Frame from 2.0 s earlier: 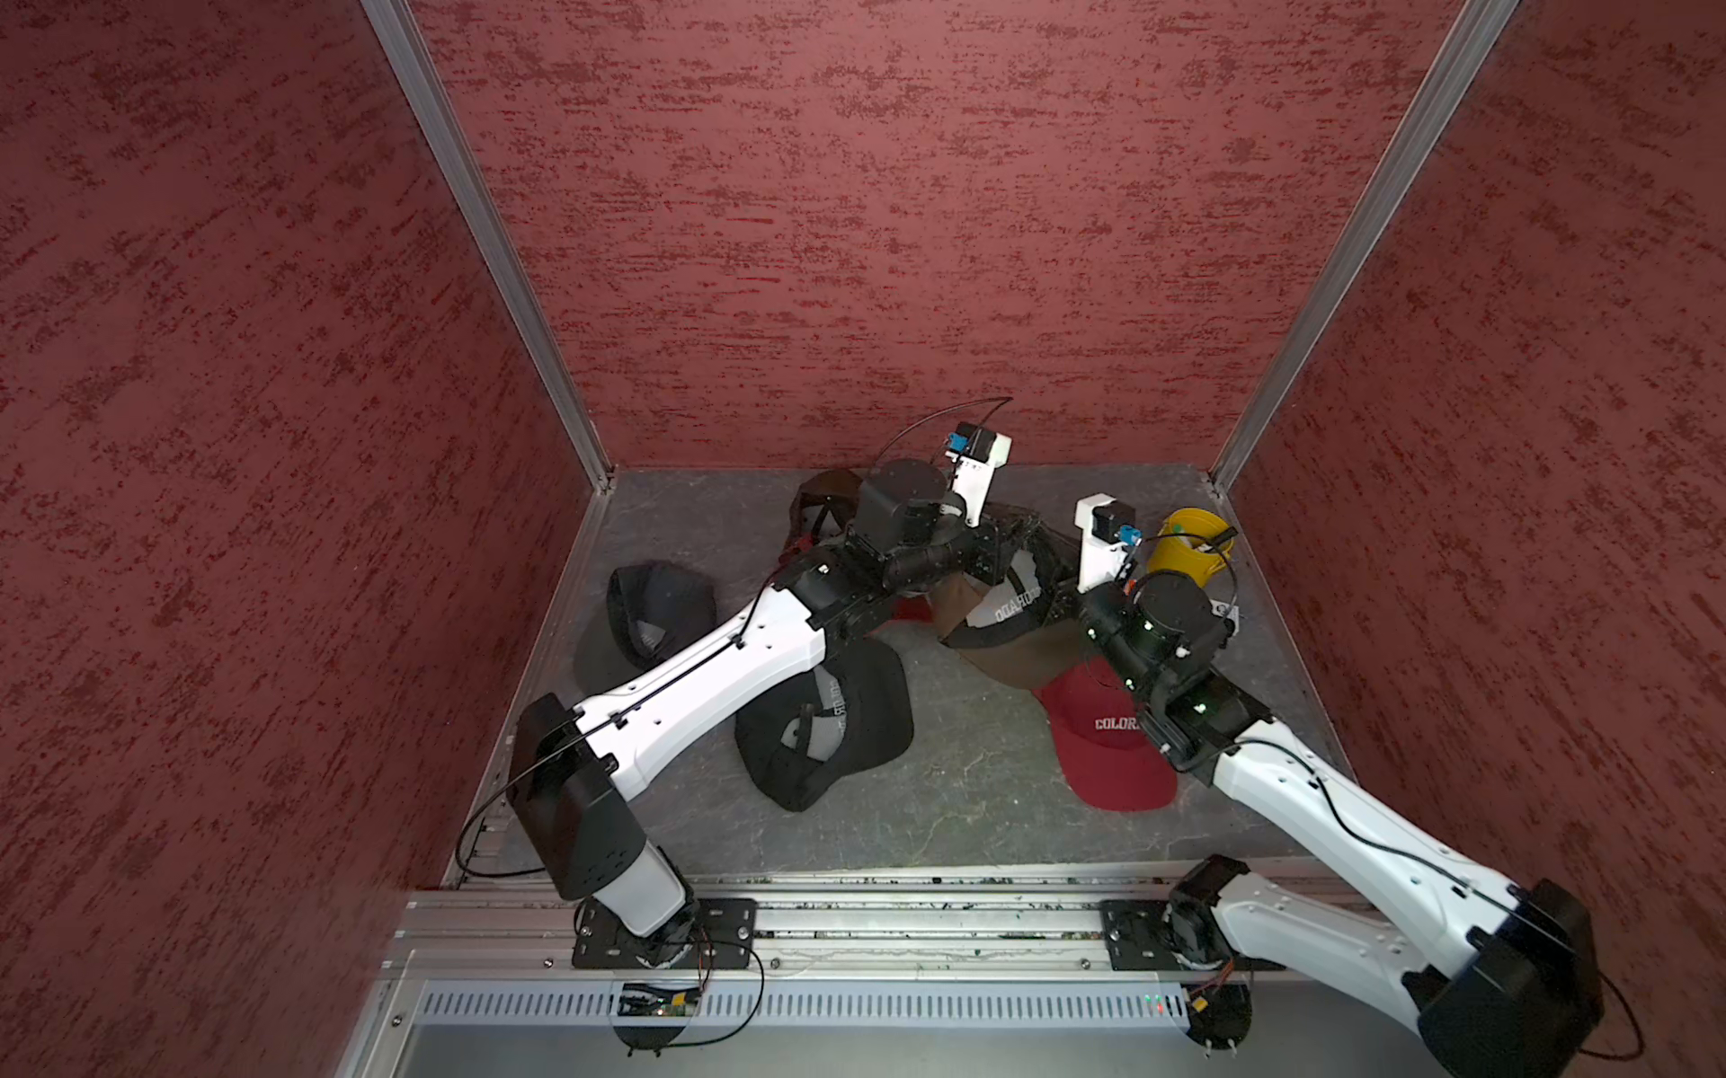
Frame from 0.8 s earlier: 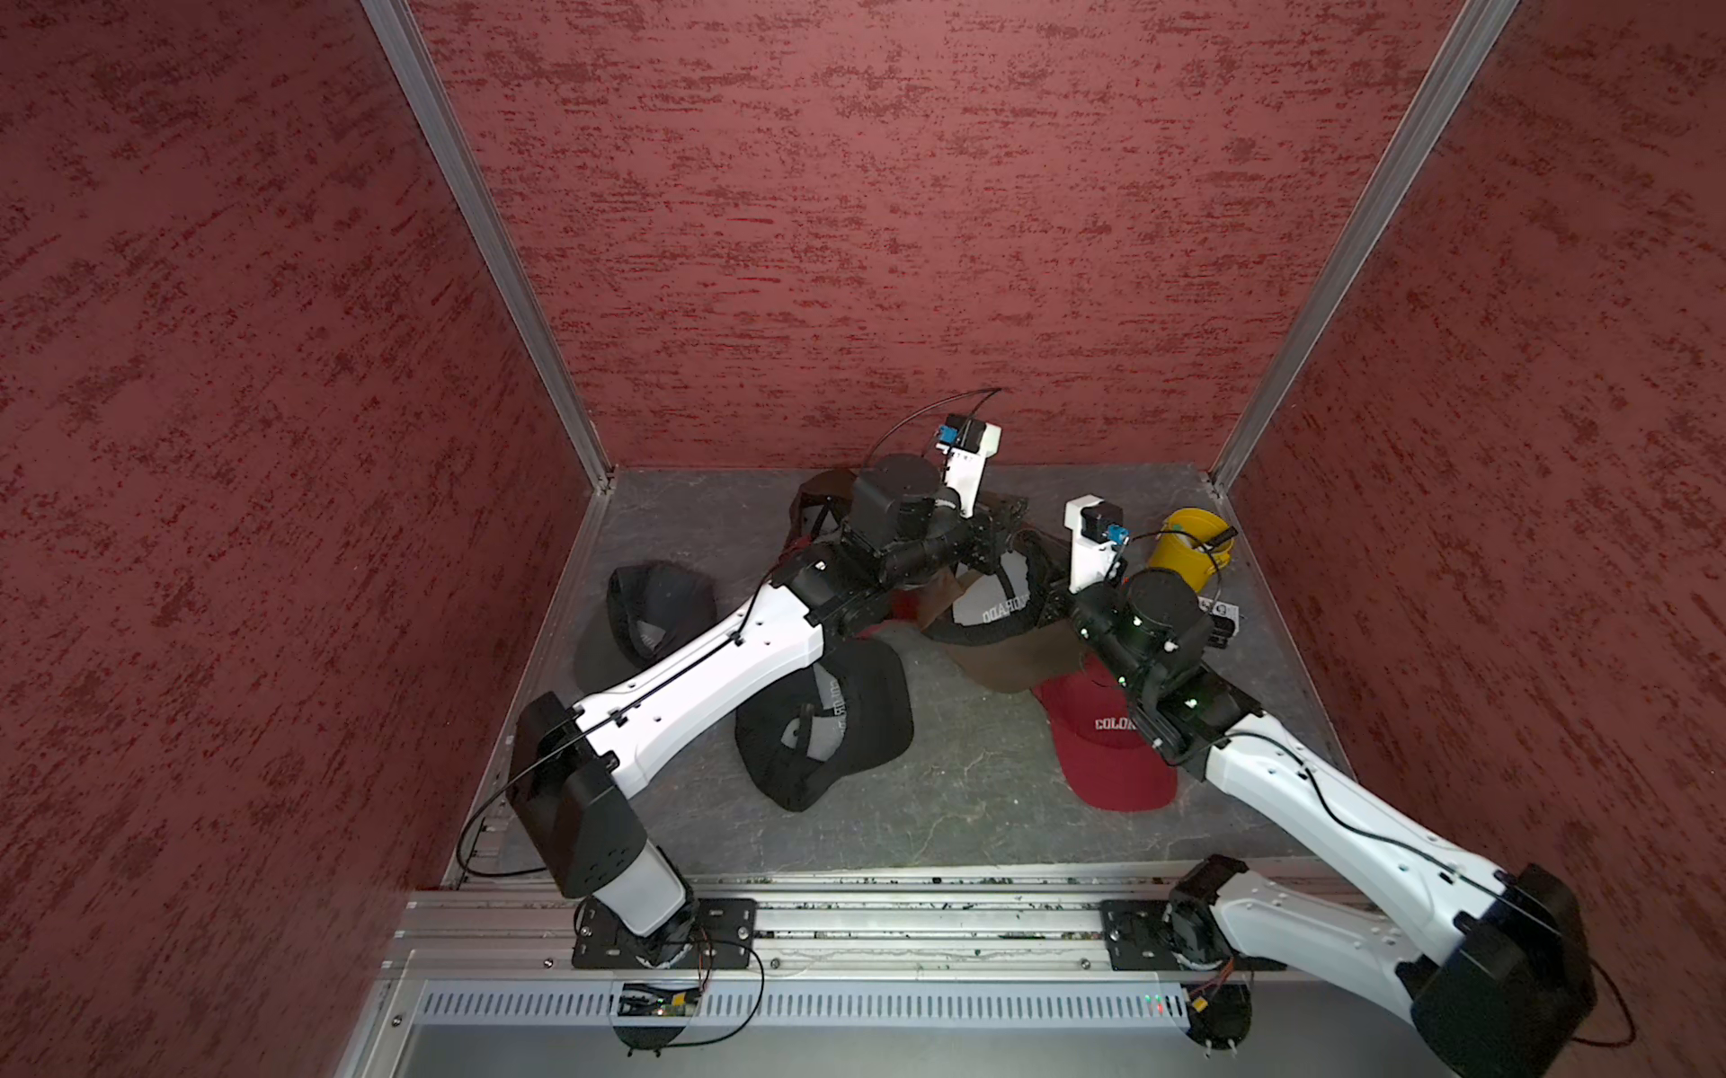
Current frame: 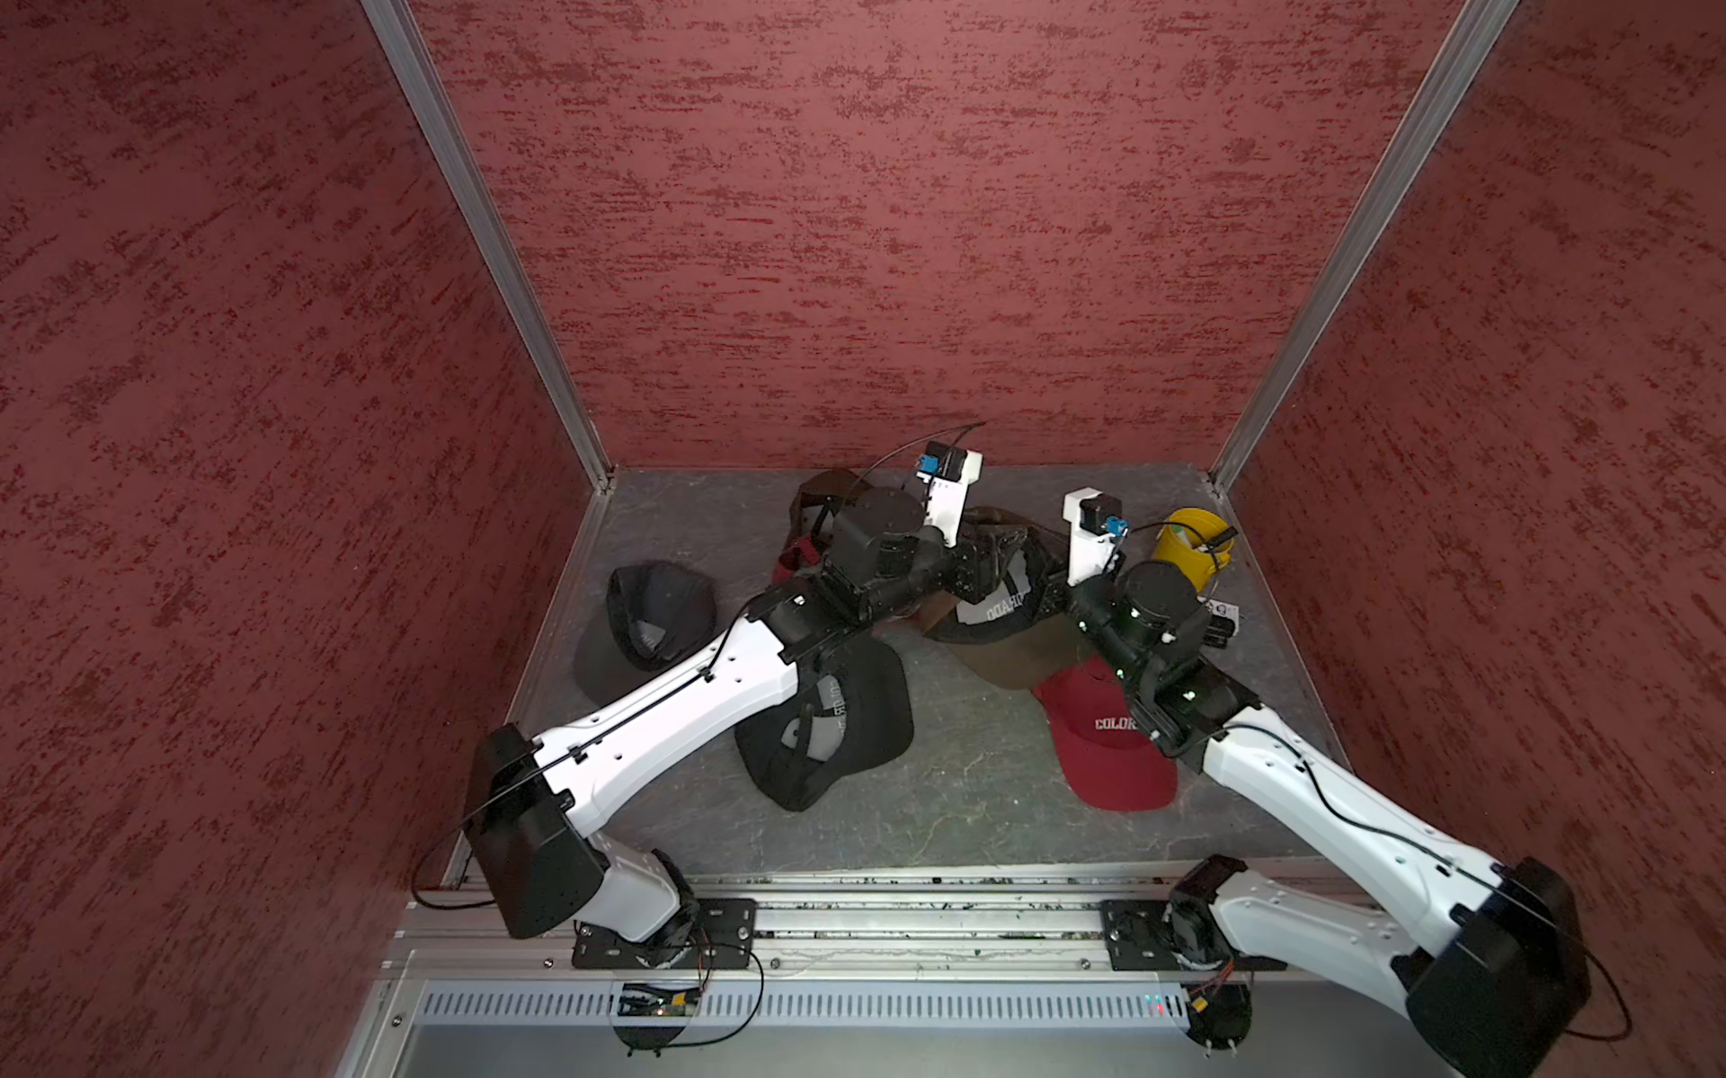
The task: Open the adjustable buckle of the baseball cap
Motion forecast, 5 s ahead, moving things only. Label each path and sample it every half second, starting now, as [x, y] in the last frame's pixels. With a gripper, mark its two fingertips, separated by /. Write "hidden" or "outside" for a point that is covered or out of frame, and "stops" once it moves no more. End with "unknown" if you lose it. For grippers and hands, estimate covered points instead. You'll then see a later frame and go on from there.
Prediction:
brown Colorado baseball cap: [1001, 598] [1001, 598] [1011, 596] [1002, 602] [1009, 604] [1005, 621] [1010, 640] [1018, 648] [1006, 654] [1010, 644] [1022, 622]
robot's left gripper: [991, 520]/[1023, 532] [947, 501]/[987, 531] [968, 569]/[998, 599] [978, 559]/[1005, 584] [998, 565]/[998, 565] [1017, 566]/[1018, 567] [1023, 582]/[1024, 582] [1030, 591]/[1031, 592] [1033, 596]/[1034, 597] [1035, 604]/[1036, 605] [1011, 613]/[1011, 613]
robot's right gripper: [1025, 527]/[1026, 527] [1023, 531]/[1024, 531] [1018, 524]/[1019, 523] [1014, 531]/[1015, 531] [1018, 532]/[1019, 532] [1023, 549]/[1035, 543] [1024, 565]/[1043, 552] [1031, 575]/[1050, 559] [1028, 576]/[1037, 567] [1043, 559]/[1044, 558] [1062, 545]/[1063, 544]

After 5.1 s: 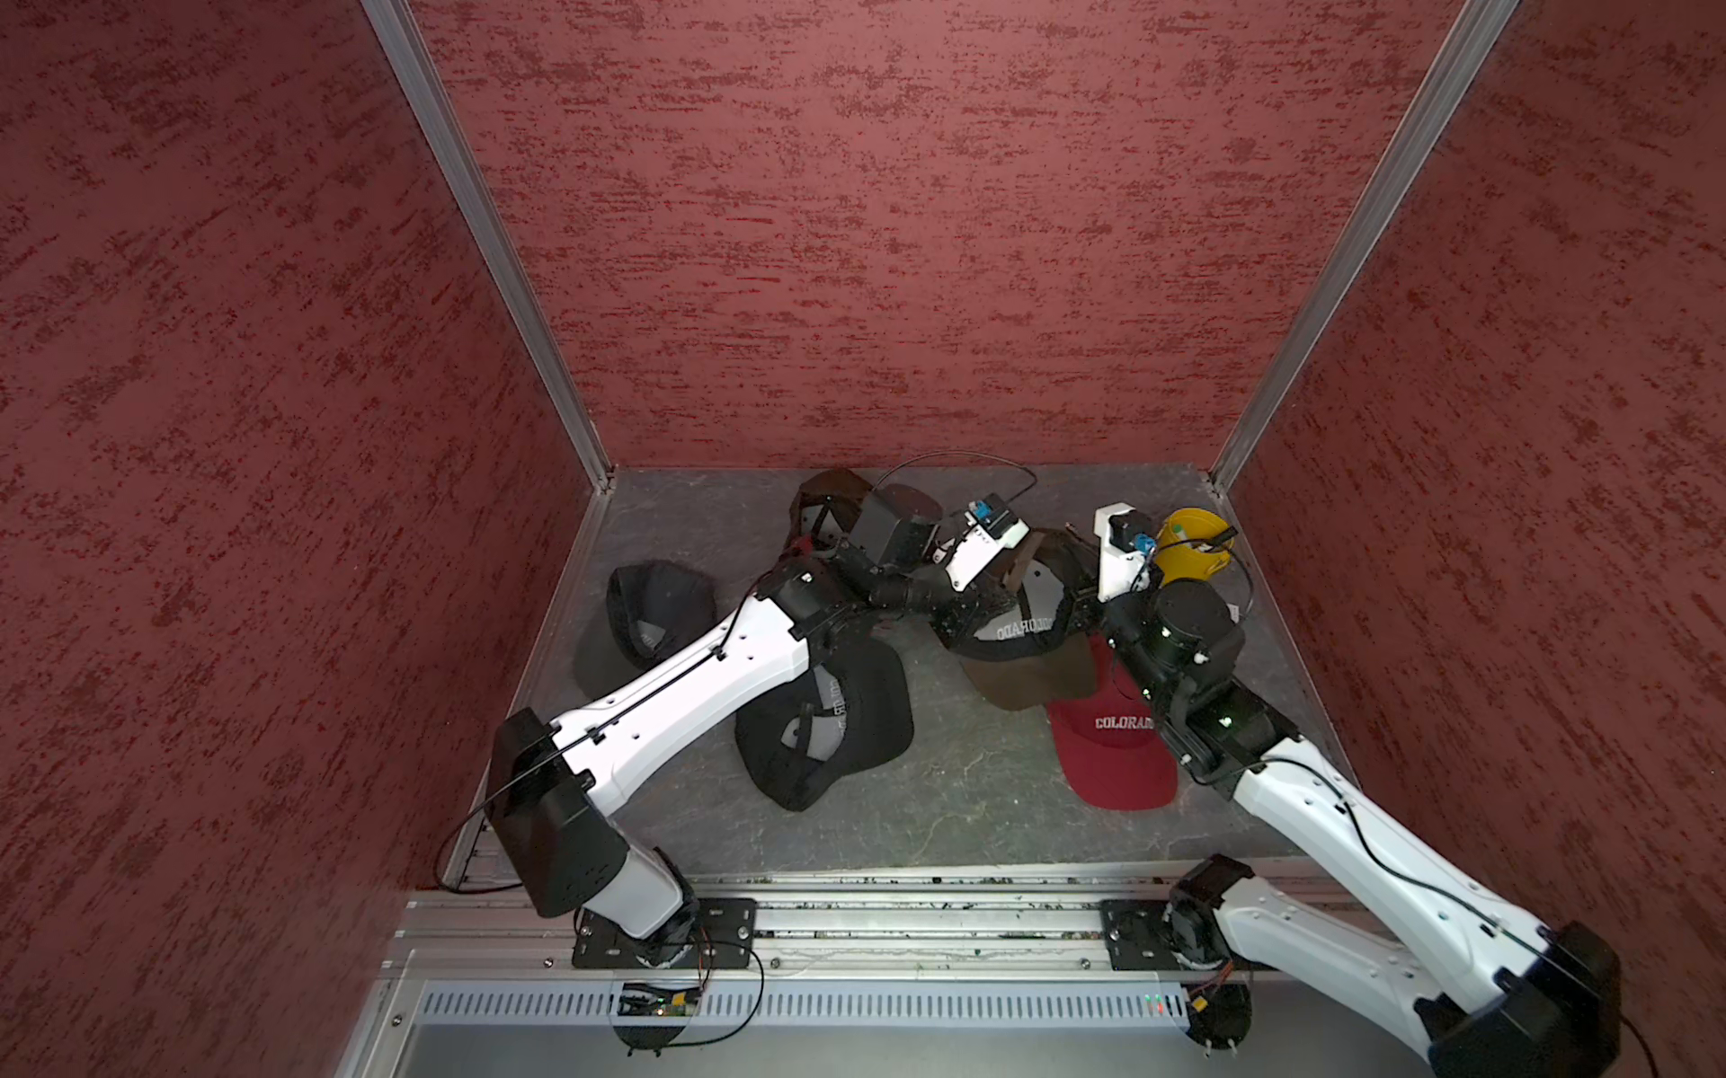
brown Colorado baseball cap: [1025, 617] [1042, 556] [1049, 537] [1070, 528] [1103, 533] [1088, 554] [1026, 598] [1009, 653] [1021, 689] [1025, 703] [1017, 720]
red Colorado baseball cap: [1111, 720] [1111, 720] [1111, 720] [1111, 720] [1111, 720] [1111, 720] [1111, 720] [1113, 720] [1126, 724] [1144, 733] [1146, 733]
robot's left gripper: [1005, 592]/[1014, 603] [988, 544]/[1026, 572] [1042, 598]/[1084, 635] [1066, 573]/[1113, 607] [1076, 571]/[1083, 574] [1057, 587]/[1058, 587] [1001, 614]/[1002, 615] [978, 663]/[979, 663] [993, 702]/[994, 702] [1000, 726]/[1011, 723] [953, 758]/[991, 753]
robot's right gripper: [1064, 539]/[1065, 539] [1081, 492]/[1083, 492] [1106, 461]/[1107, 461] [1117, 453]/[1118, 454] [1110, 474]/[1112, 474] [1094, 483]/[1111, 488] [1091, 490]/[1127, 491] [1087, 521]/[1126, 521] [1084, 539]/[1123, 539] [1074, 547]/[1113, 546] [1068, 554]/[1107, 553]

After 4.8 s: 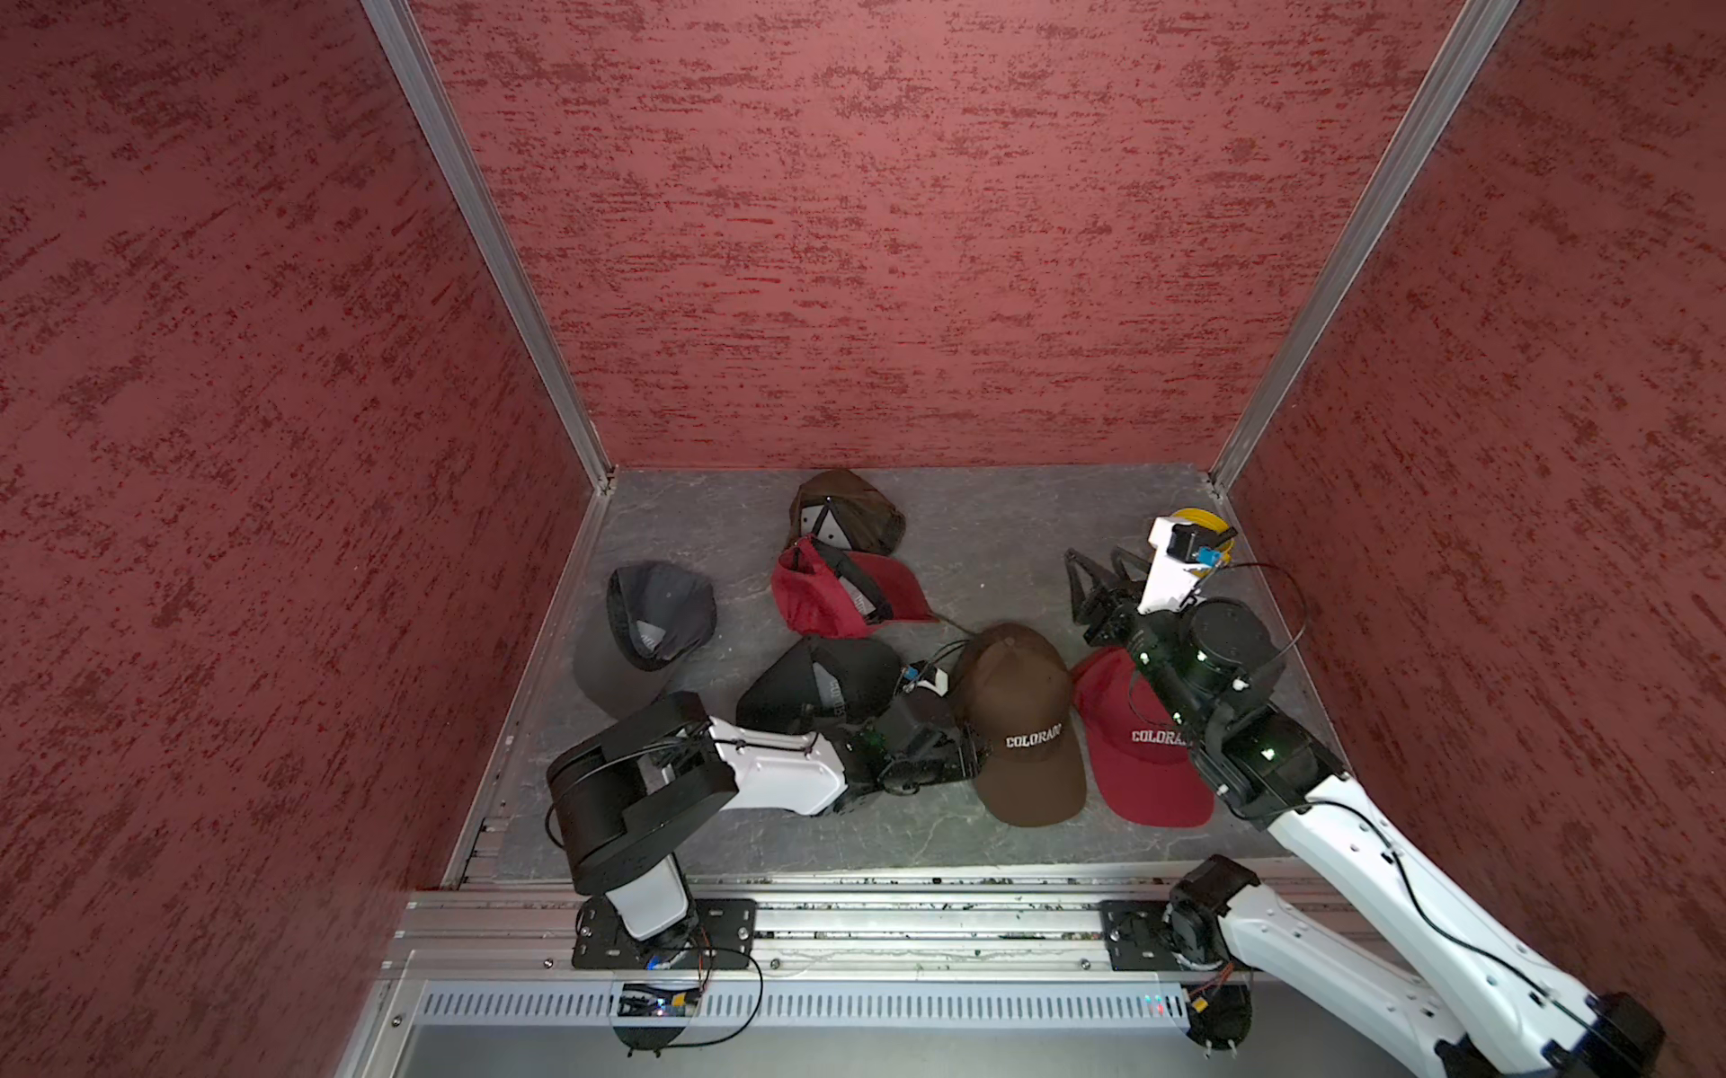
red baseball cap with pale lining: [844, 588] [844, 588] [844, 588] [844, 588] [844, 588] [844, 588] [852, 585] [883, 514] [904, 474] [919, 461] [944, 466]
robot's left gripper: [963, 754]/[991, 749] [941, 746]/[1008, 745] [889, 658]/[958, 657] [775, 572]/[833, 554] [768, 571]/[821, 554] [771, 561]/[823, 546] [773, 535]/[827, 525] [822, 507]/[885, 523] [870, 513]/[935, 545] [895, 514]/[956, 543] [914, 521]/[935, 530]
robot's right gripper: [1069, 554]/[1108, 553] [1063, 555]/[1104, 553] [1024, 557]/[1064, 549] [905, 595]/[931, 575] [848, 618]/[865, 596] [839, 603]/[841, 599] [846, 545]/[847, 544] [875, 468]/[876, 468] [921, 424]/[922, 424] [937, 413]/[938, 413] [948, 417]/[949, 417]

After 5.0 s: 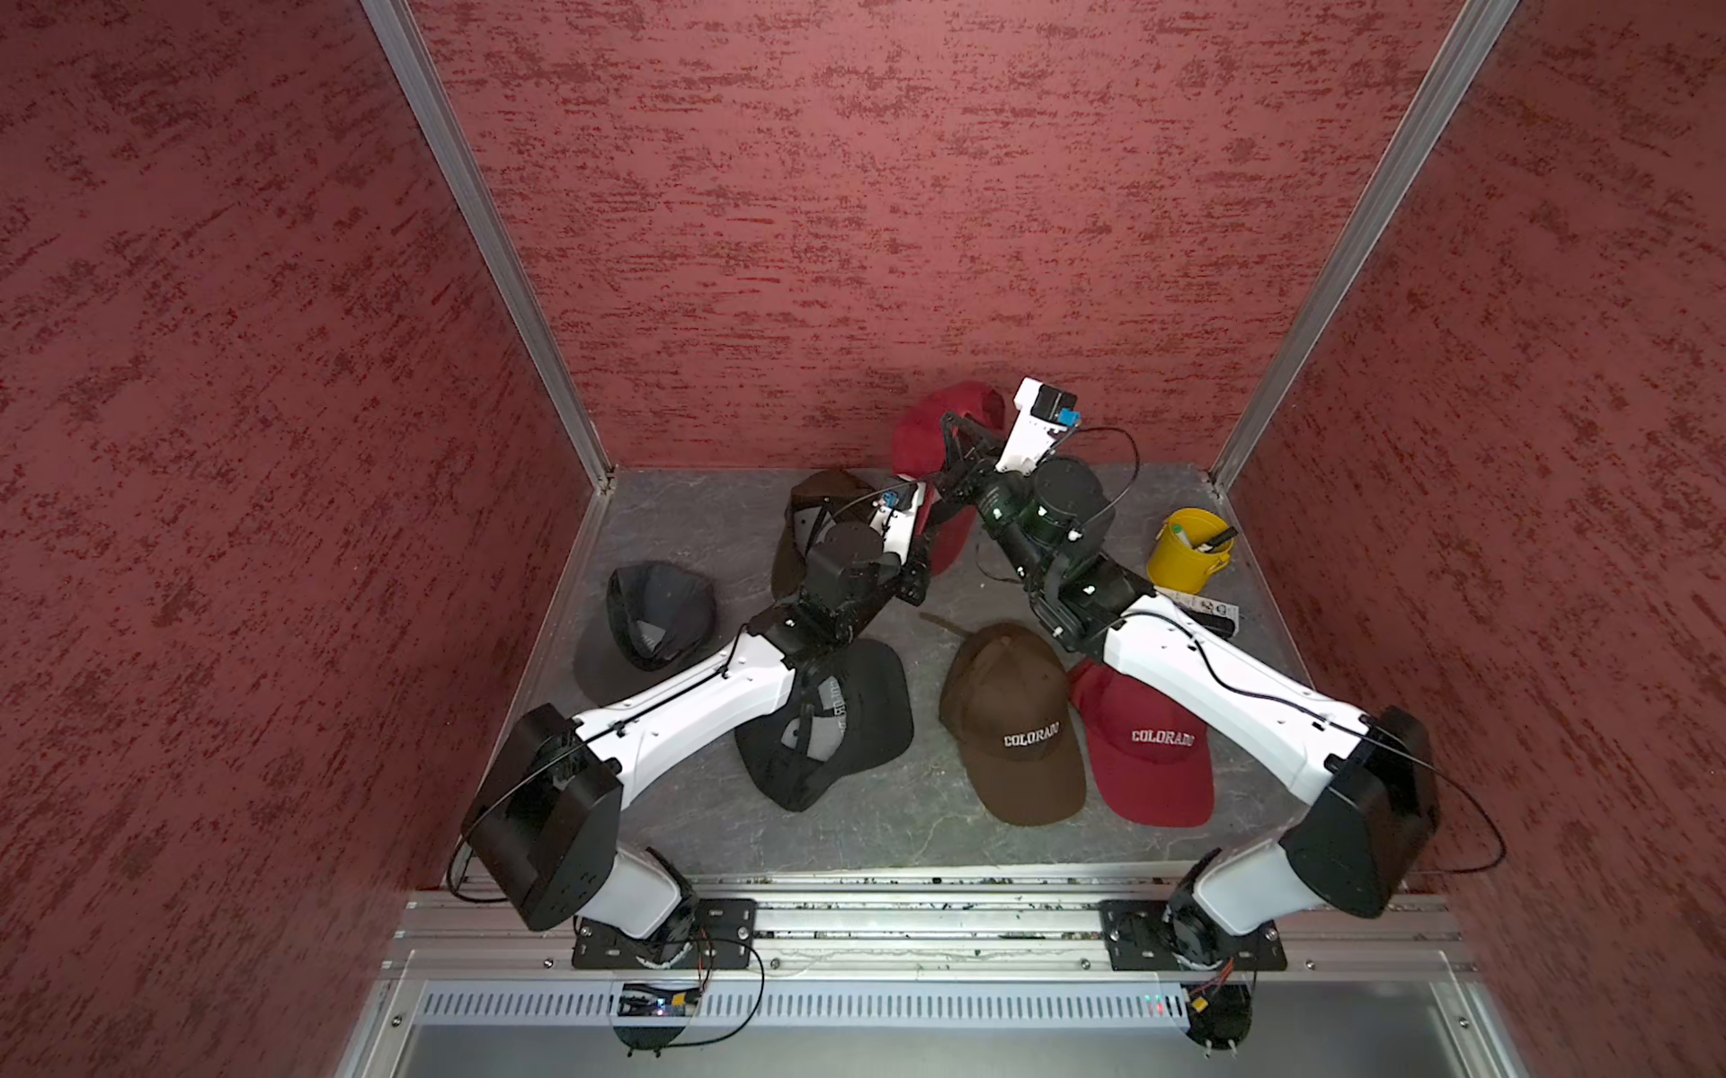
red baseball cap with pale lining: [944, 466] [963, 474] [953, 470] [951, 472] [954, 473] [957, 476] [962, 480] [976, 487] [1015, 511] [990, 531] [966, 551]
robot's left gripper: [914, 521]/[935, 530] [918, 517]/[919, 518] [899, 506]/[900, 506] [907, 513]/[907, 513] [908, 512]/[909, 513] [910, 513]/[911, 513] [920, 520]/[921, 520] [924, 529]/[929, 533] [914, 540]/[945, 565] [954, 437]/[987, 464] [983, 458]/[1006, 473]
robot's right gripper: [948, 417]/[949, 417] [940, 414]/[970, 417] [1037, 421]/[1076, 422] [1006, 454]/[1046, 449] [1018, 465]/[1058, 455] [1038, 471]/[1077, 460] [1044, 456]/[1057, 453] [1055, 449]/[1056, 449] [1051, 432]/[1053, 431] [1019, 458]/[1020, 457] [990, 473]/[991, 472]

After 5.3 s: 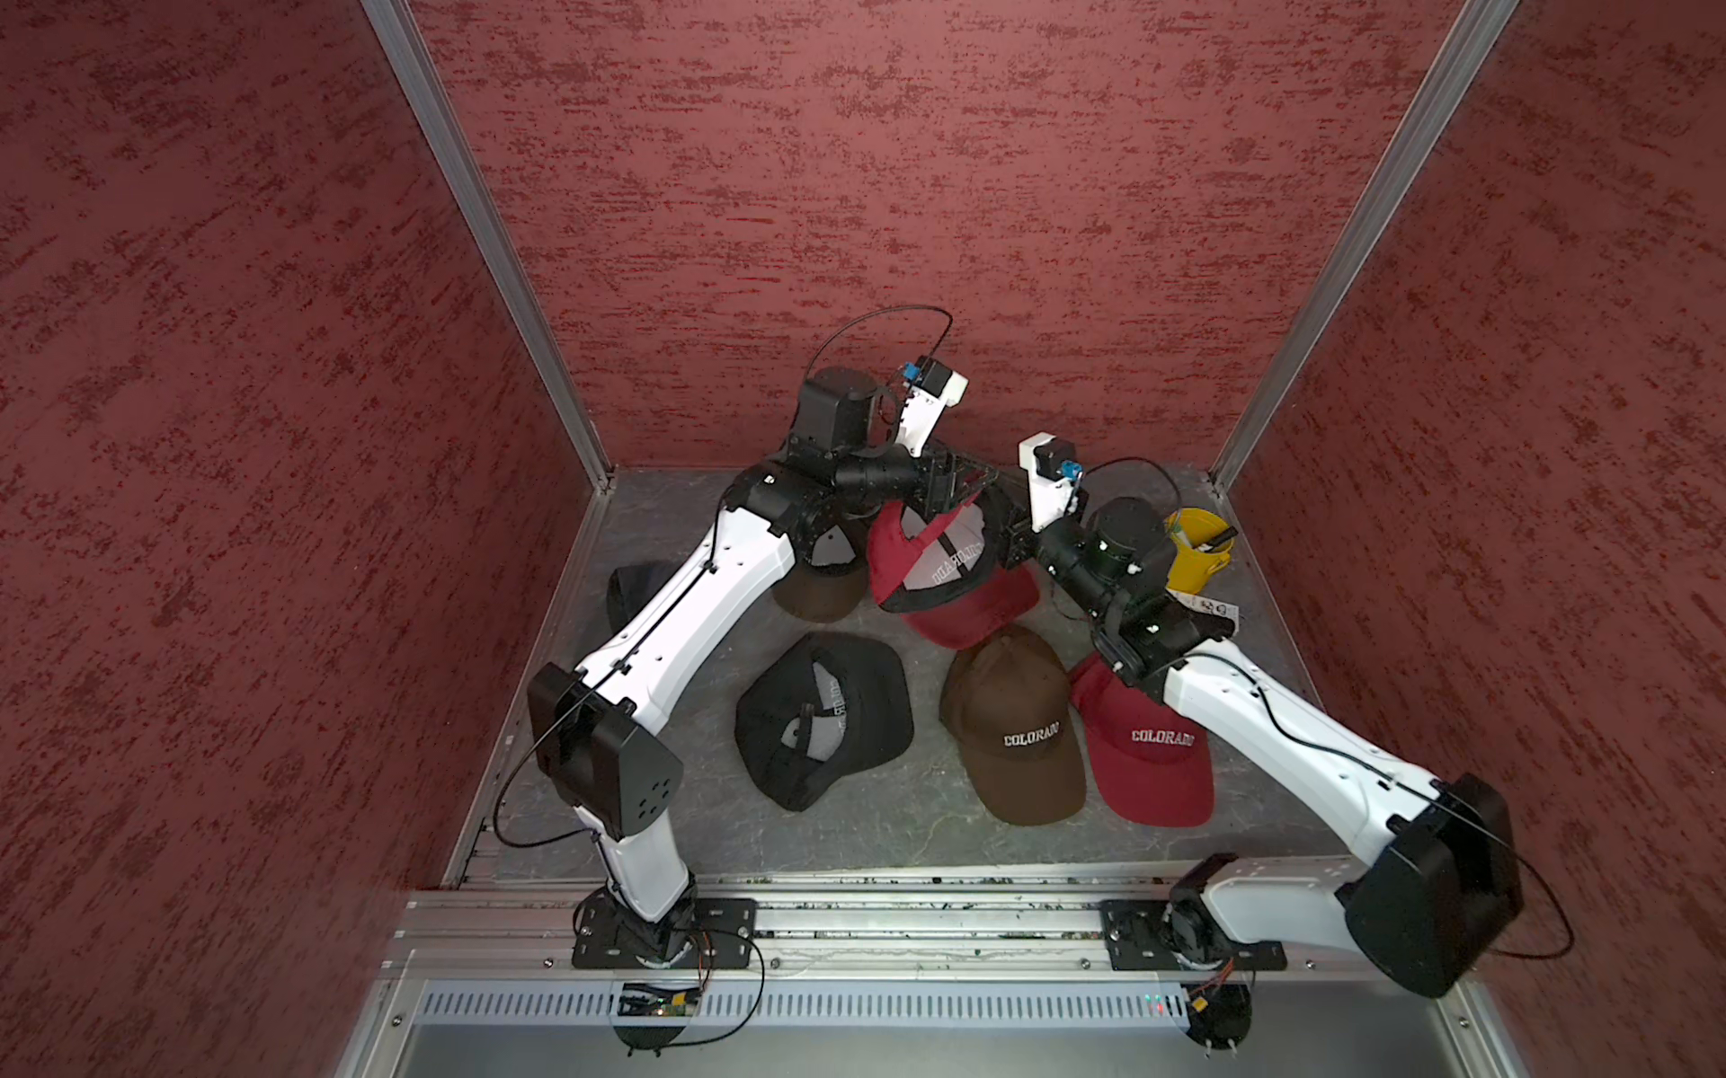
robot's left gripper: [979, 463]/[996, 473] [963, 459]/[985, 470] [966, 470]/[974, 473] [968, 465]/[968, 466] [966, 468]/[966, 469] [963, 478]/[963, 478] [944, 462]/[965, 481] [901, 498]/[927, 518] [903, 512]/[931, 534] [915, 511]/[943, 532] [935, 520]/[935, 520]
robot's right gripper: [986, 477]/[987, 476] [978, 481]/[979, 481] [973, 483]/[974, 483] [966, 475]/[968, 474] [960, 474]/[961, 473] [949, 472]/[950, 472] [956, 473]/[957, 473] [956, 470]/[957, 469] [954, 474]/[955, 473] stops

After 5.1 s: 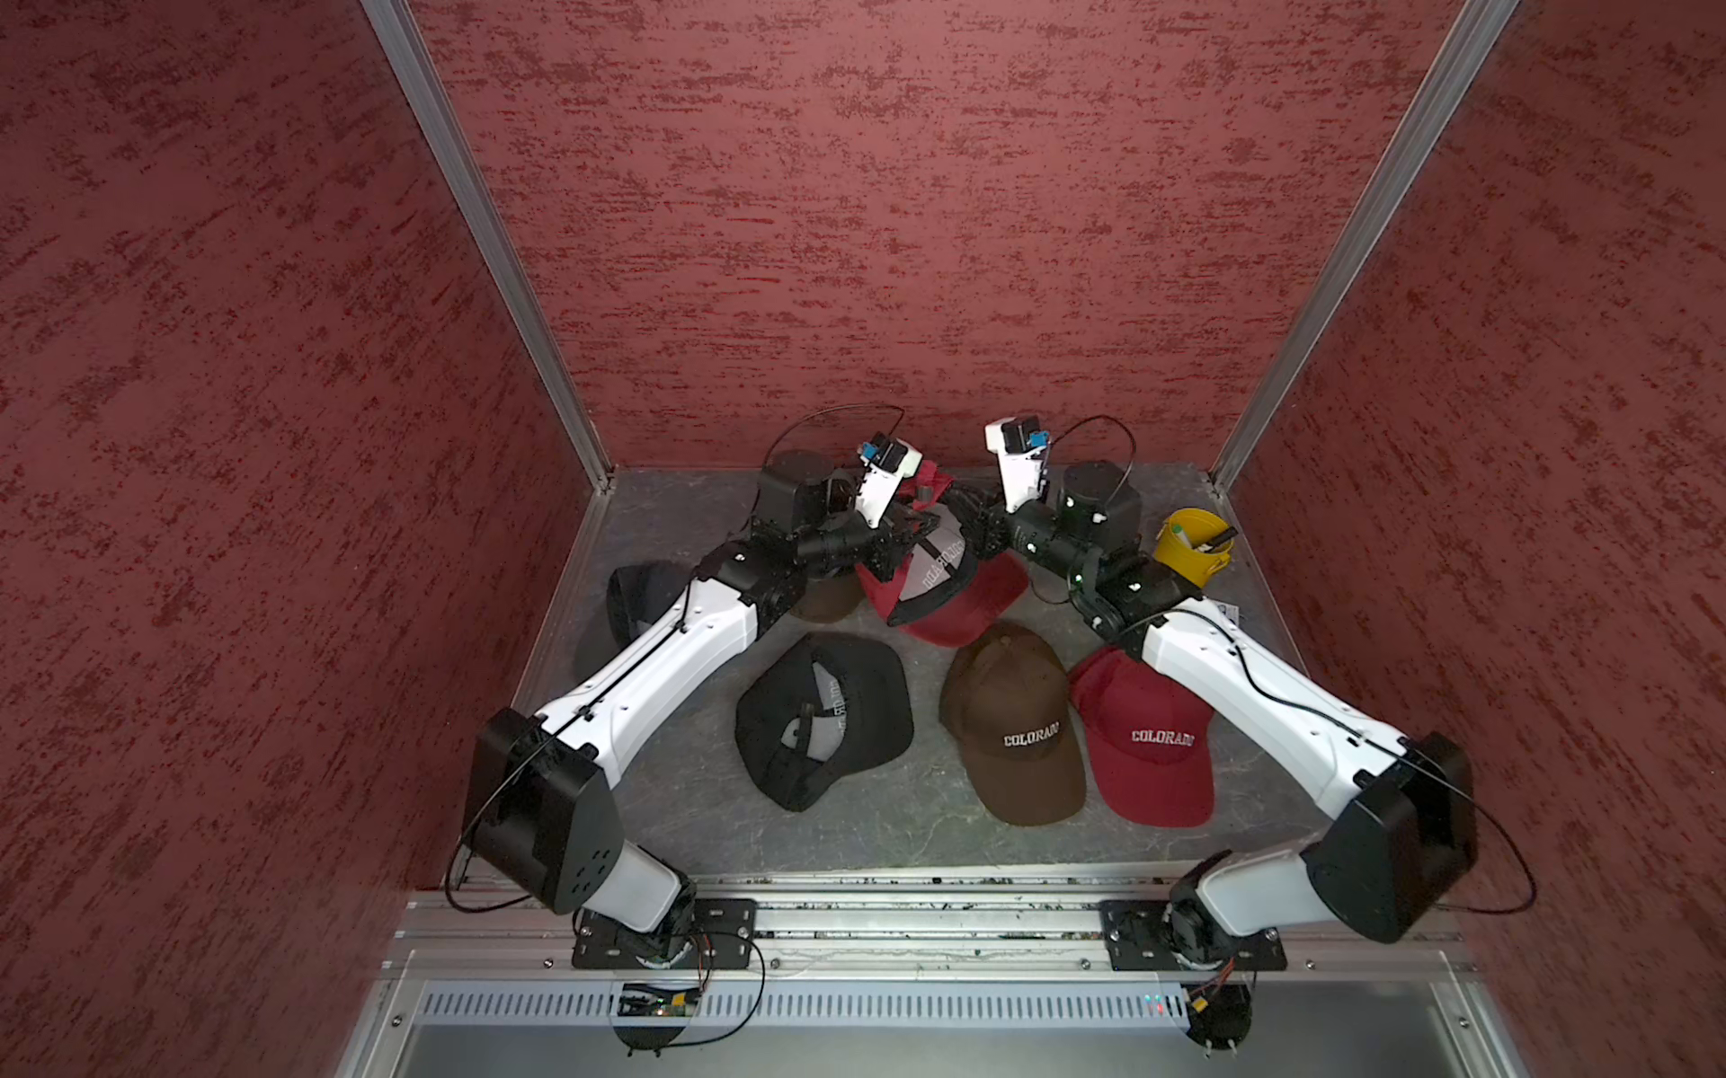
red baseball cap with pale lining: [941, 561] [933, 579] [937, 588] [935, 590] [951, 563] [968, 519] [982, 491] [976, 488] [977, 491] [997, 493] [1017, 493]
robot's left gripper: [937, 521]/[938, 521] [956, 511]/[957, 512] [962, 532]/[962, 532] [966, 538]/[967, 538] [963, 544]/[963, 544] [922, 496]/[947, 513] [901, 497]/[942, 516] [979, 543]/[1022, 571] [996, 535]/[1043, 557] [1007, 545]/[1009, 545] [995, 536]/[996, 536]
robot's right gripper: [949, 483]/[950, 483] [955, 493]/[976, 475] [944, 502]/[956, 488] [952, 497]/[953, 496] [975, 472]/[976, 472] [1005, 442]/[1006, 442] [1028, 421]/[1029, 421] [1023, 416]/[1024, 417] [1019, 430]/[1019, 431] [1019, 435]/[1020, 436] [1068, 432]/[1096, 458]

